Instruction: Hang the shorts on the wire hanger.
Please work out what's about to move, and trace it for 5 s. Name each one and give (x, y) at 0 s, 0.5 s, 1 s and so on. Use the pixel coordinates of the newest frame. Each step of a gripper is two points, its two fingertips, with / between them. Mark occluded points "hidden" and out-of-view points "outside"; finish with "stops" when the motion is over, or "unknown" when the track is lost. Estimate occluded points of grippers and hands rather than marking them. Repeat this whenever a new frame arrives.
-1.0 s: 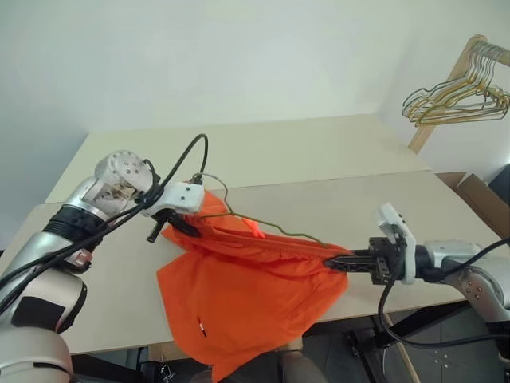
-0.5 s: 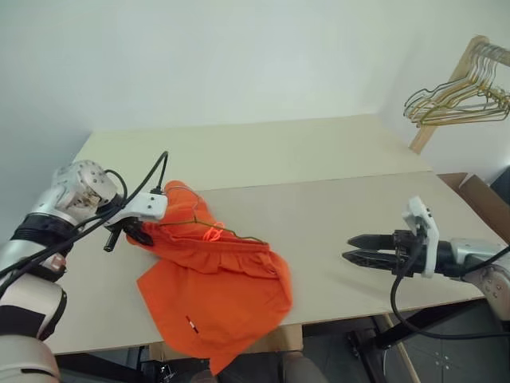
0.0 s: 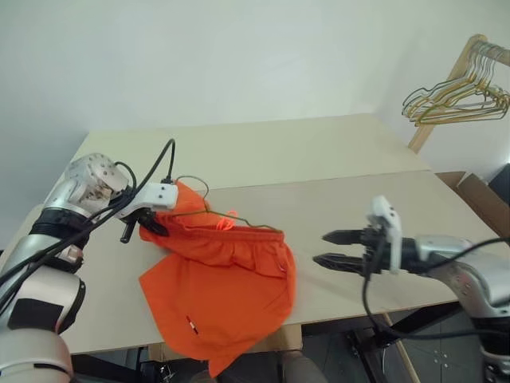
orange shorts: (218, 278) (224, 269) (228, 265) (232, 263) (234, 264) (235, 267) (237, 267) (243, 266) (281, 262) stops
wire hanger: (211, 218) (217, 201) (218, 195) (218, 193) (213, 203) (209, 215) (210, 217) (222, 210) (258, 200) (265, 198) (271, 191)
left gripper: (168, 235)/(169, 231) (177, 221)/(177, 217) (179, 218)/(179, 214) (179, 217)/(179, 213) (175, 225)/(175, 221) (170, 232)/(171, 228) (173, 227)/(174, 223) (186, 223)/(186, 219) (226, 215)/(226, 211) (230, 215)/(230, 211) (233, 213)/(235, 193)
right gripper: (312, 259)/(322, 238) (289, 246)/(299, 225) (281, 238)/(290, 219) (280, 226)/(284, 221) (293, 227)/(295, 224) (299, 234)/(301, 231) (298, 231)/(300, 229) (303, 234)/(313, 215) (300, 219)/(309, 190) (308, 219)/(313, 201) (308, 231)/(312, 223)

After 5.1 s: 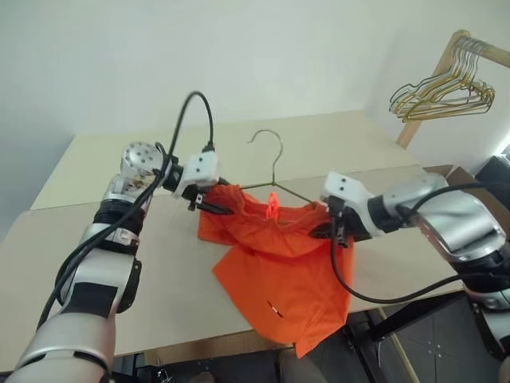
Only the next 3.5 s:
orange shorts: (284, 260) (333, 250) (391, 233) (448, 232) (467, 251) (475, 262) (472, 267) (469, 271)
wire hanger: (272, 190) (360, 188) (461, 178) hidden hidden hidden hidden hidden
left gripper: (233, 212)/(236, 188) (278, 180)/(270, 151) (333, 152)/(309, 122) (354, 143)/(324, 113) (347, 143)/(317, 113) (342, 142)/(312, 112) (334, 142)/(303, 113) (324, 142)/(293, 114)
right gripper: (308, 234)/(312, 228) (370, 238)/(373, 232) (440, 233)/(444, 228) (492, 224)/(495, 219) outside outside outside outside

